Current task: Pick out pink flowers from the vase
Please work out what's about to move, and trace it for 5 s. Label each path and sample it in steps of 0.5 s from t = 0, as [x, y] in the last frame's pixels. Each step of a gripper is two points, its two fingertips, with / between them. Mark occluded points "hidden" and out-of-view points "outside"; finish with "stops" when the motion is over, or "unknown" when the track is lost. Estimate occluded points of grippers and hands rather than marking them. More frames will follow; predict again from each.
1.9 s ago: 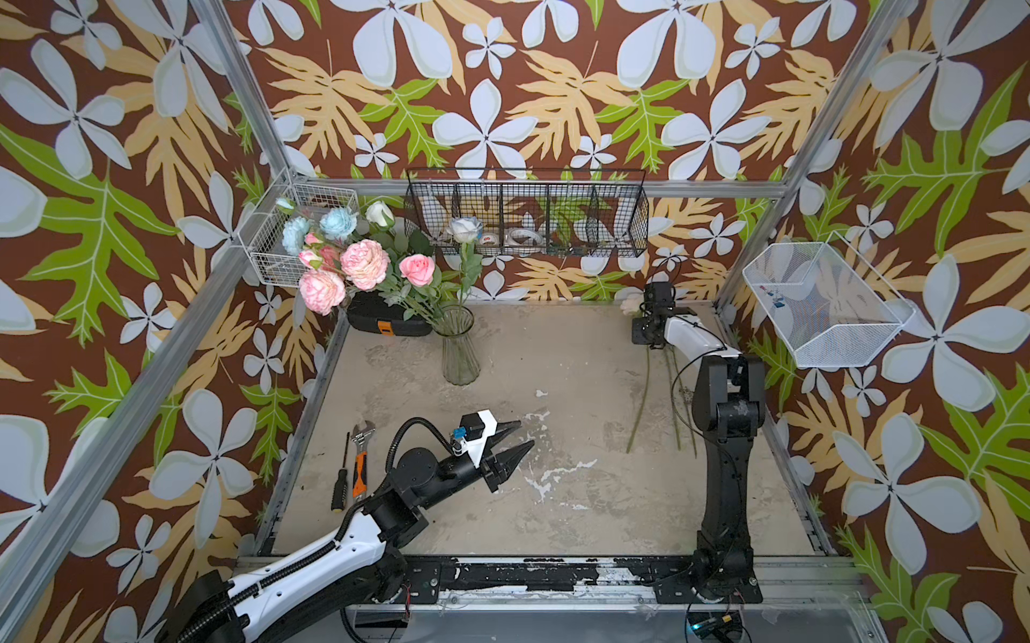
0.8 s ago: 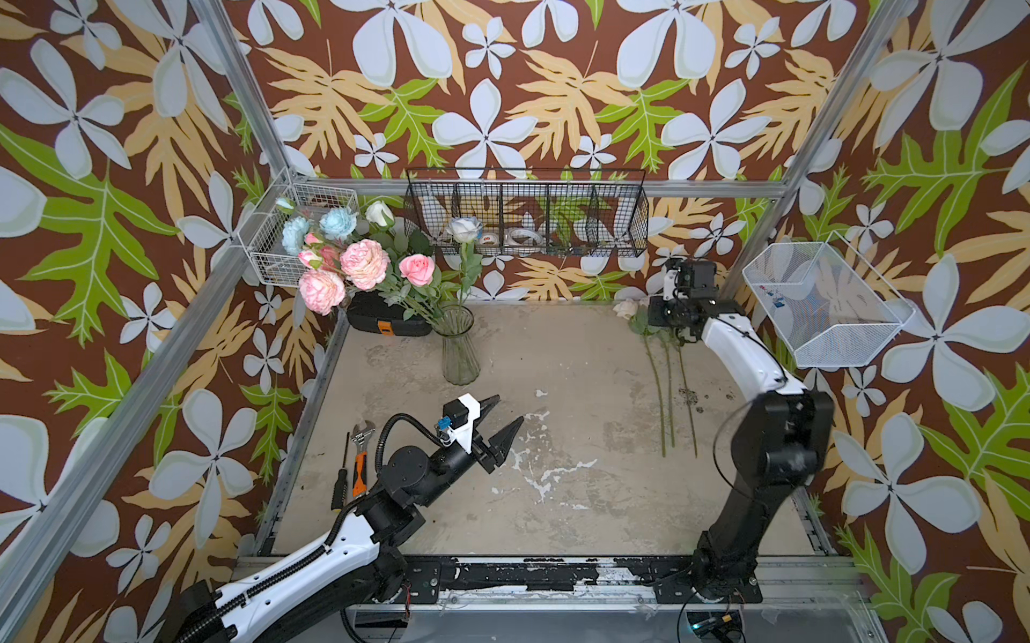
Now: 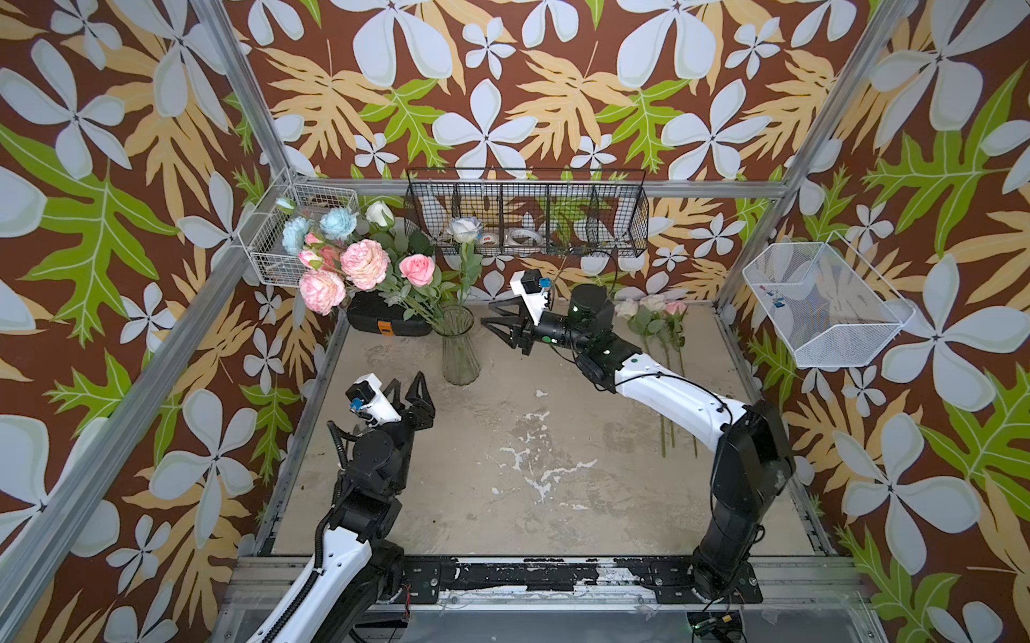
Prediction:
pink rose: [436, 307] [436, 307] [434, 306] [443, 294] [455, 265] [507, 217] [629, 279] [703, 327] [700, 347] [689, 355] [683, 357]
robot's left gripper: [398, 380]/[422, 374] [426, 394]/[447, 390] [428, 396]/[449, 392] [428, 398]/[450, 395] [429, 384]/[451, 383] [447, 350]/[472, 357] [523, 367]/[545, 386] [526, 388]/[546, 406] [521, 396]/[542, 414] stops
robot's right gripper: [482, 321]/[489, 307] [435, 323]/[443, 308] [427, 317]/[429, 311] [430, 306]/[431, 303] [438, 279]/[439, 277] [494, 219]/[495, 217] [659, 248]/[661, 248] [698, 323]/[700, 323] [694, 341]/[696, 341] [676, 348]/[678, 348] [679, 312]/[693, 313]

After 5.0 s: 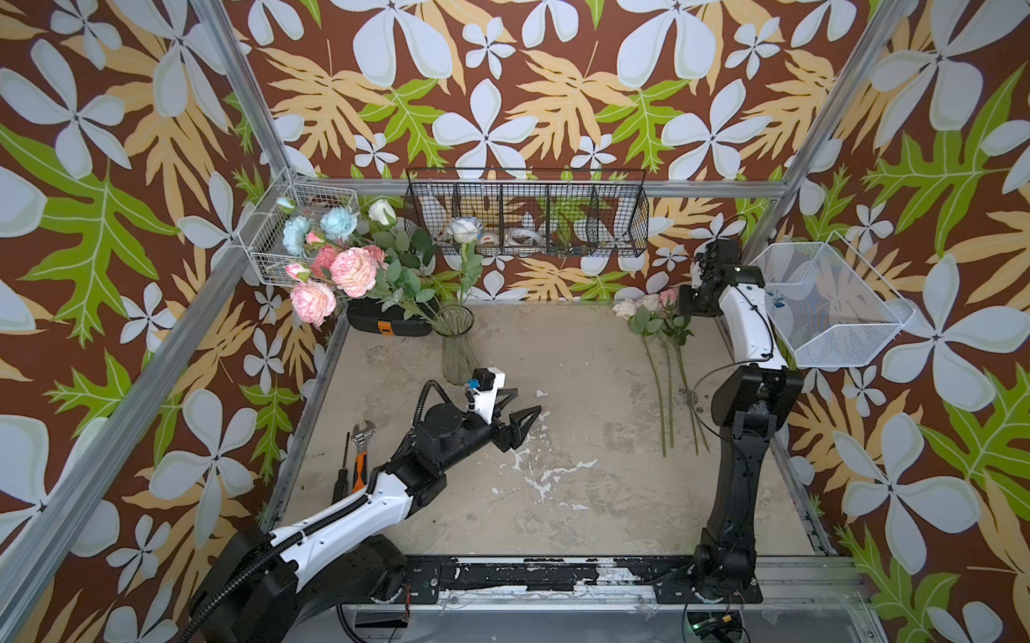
light pink peony stem: [369, 299] [369, 299] [369, 299] [375, 294] [379, 292] [387, 283] [404, 274] [416, 246] [417, 204] [418, 163] [457, 184]
robot's left gripper: [517, 392]/[540, 409] [445, 361]/[474, 363] [401, 338]/[434, 335] [409, 307]/[437, 308] [418, 308]/[423, 308] [421, 308]/[422, 308] [433, 297]/[435, 297] [443, 280]/[444, 281] [443, 239]/[445, 240] [450, 211]/[451, 212] [483, 236]/[484, 237]
robot's right gripper: [680, 308]/[695, 309] [617, 294]/[633, 293] [604, 312]/[619, 309] [613, 306]/[629, 302] [612, 306]/[628, 303] [611, 305]/[628, 301] [610, 304]/[626, 300] [596, 306]/[611, 300] [564, 288]/[577, 279] [549, 274]/[560, 262] [536, 284]/[544, 264]

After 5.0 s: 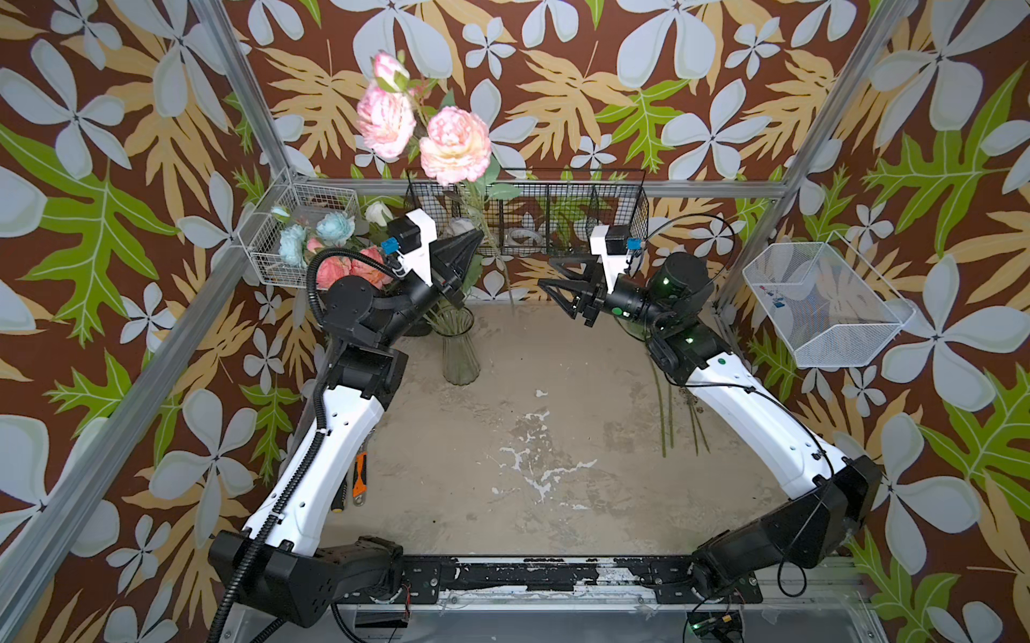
light pink peony stem: [455, 180] [480, 240] [482, 244] [501, 238] [581, 235] [720, 236] [682, 322] [662, 356] [656, 366] [652, 370] [650, 373]
robot's left gripper: [480, 231]/[481, 232] [500, 288]/[501, 289] [502, 299]/[503, 300] [483, 300]/[504, 322] [477, 358]/[497, 377] [494, 382]/[512, 399] [497, 386]/[515, 402] [498, 387]/[516, 403] [498, 388]/[516, 403] [495, 376]/[515, 391] [446, 354]/[471, 358]
robot's right gripper: [538, 282]/[547, 263] [503, 318]/[510, 294] [499, 312]/[501, 307] [507, 305]/[508, 303] [577, 291]/[579, 289] [700, 274]/[703, 274] [683, 330]/[685, 330] [657, 355]/[659, 354] [645, 356]/[655, 355] [648, 313]/[666, 314] [610, 308]/[626, 302]

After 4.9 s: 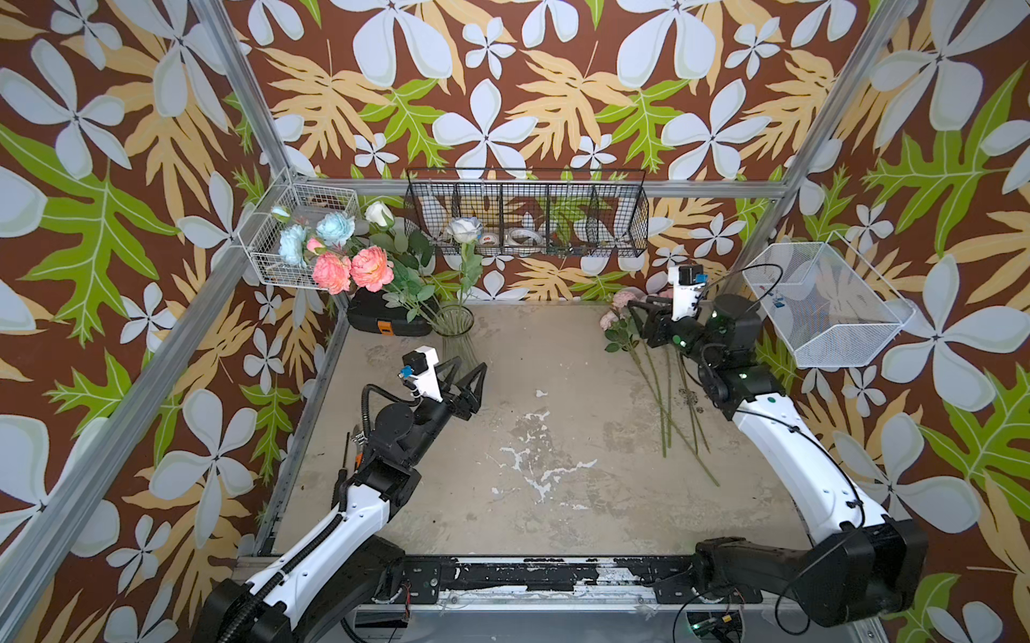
coral pink peony stem: [385, 294] [385, 294] [385, 294] [385, 294] [389, 295] [394, 295] [407, 293] [421, 286] [433, 286] [437, 298] [431, 292]
pale blue-white rose: [464, 283] [464, 283] [464, 283] [464, 283] [473, 286] [481, 293] stops
robot's left gripper: [461, 358]/[485, 365] [380, 338]/[412, 333] [403, 310]/[433, 315] [411, 302]/[432, 306] [419, 302]/[423, 303] [417, 300]/[420, 301] [436, 302]/[440, 304] [444, 298]/[448, 299] [452, 294]/[458, 296] stops
robot's right gripper: [629, 304]/[646, 300] [590, 306]/[606, 299] [594, 305]/[610, 297] [594, 305]/[610, 297] [594, 305]/[610, 296] [593, 305]/[608, 296] [588, 306]/[603, 297] [584, 305]/[598, 296] stops

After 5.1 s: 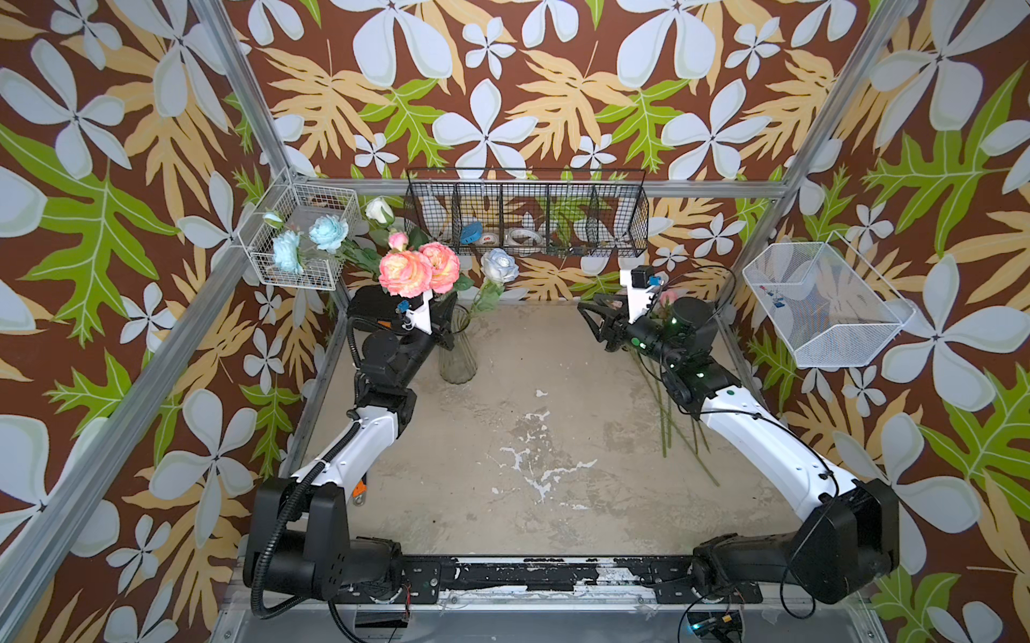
coral pink peony stem: [430, 289] [414, 241] [404, 230] [353, 224] [427, 293] [510, 350] [514, 347] [521, 344] [566, 342] [611, 340] [647, 340]
white rosebud: [412, 267] [420, 260] [484, 271] stops
robot's left gripper: [453, 292]/[456, 294] [445, 240]/[449, 242] [444, 238]/[447, 240] [427, 233]/[430, 236] [470, 308]/[472, 310] [535, 382]/[536, 384] [540, 375]/[541, 377] [536, 364]/[542, 380] [517, 362]/[537, 396] [504, 368]/[529, 398] [509, 370]/[532, 399]
robot's right gripper: [579, 305]/[593, 297] [581, 287]/[596, 277] [585, 281]/[599, 271] [585, 277]/[599, 267] [582, 323]/[591, 307] [539, 411]/[544, 385] [525, 396]/[527, 387] [525, 389]/[526, 387] [542, 363]/[544, 361] [605, 329]/[607, 329] [650, 352]/[653, 352]

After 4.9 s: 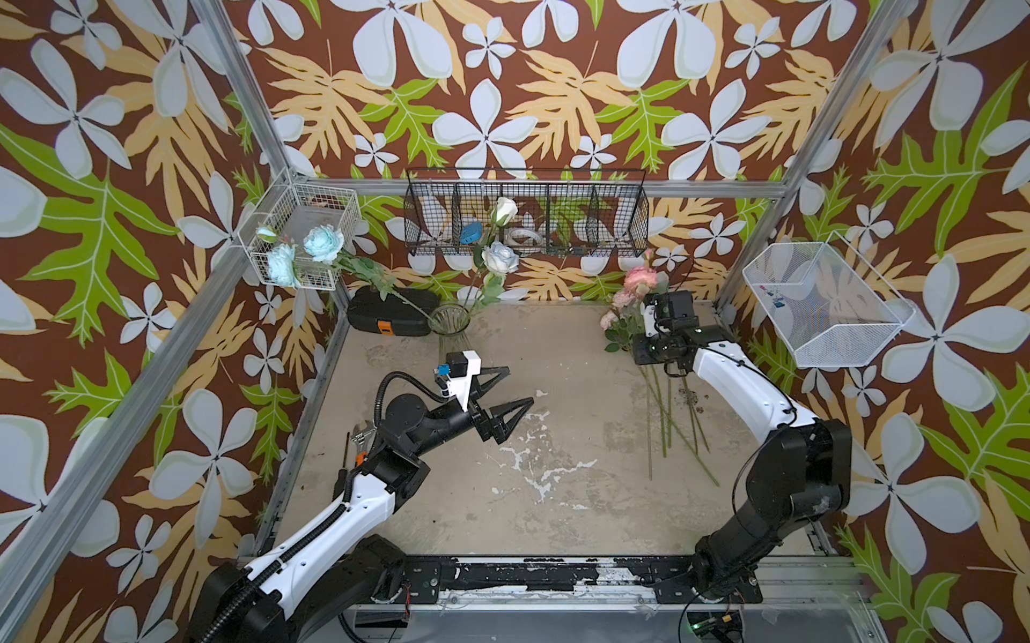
robot's left gripper: [509, 370]/[532, 399] [507, 369]/[529, 401] [507, 369]/[530, 400] [507, 370]/[530, 400] [507, 373]/[530, 403] [504, 372]/[529, 400] [441, 371]/[483, 383] [367, 381]/[409, 370] [372, 409]/[413, 398] [377, 397]/[419, 388] [377, 397]/[418, 388]
robot's right gripper: [642, 349]/[645, 349] [662, 344]/[664, 344] [656, 344]/[659, 344] [655, 352]/[657, 352] [653, 354]/[659, 353] [659, 334]/[671, 333] [682, 334]/[717, 341] [689, 361]/[728, 370] [672, 377]/[715, 385] [655, 389]/[698, 391] [674, 386]/[717, 394]

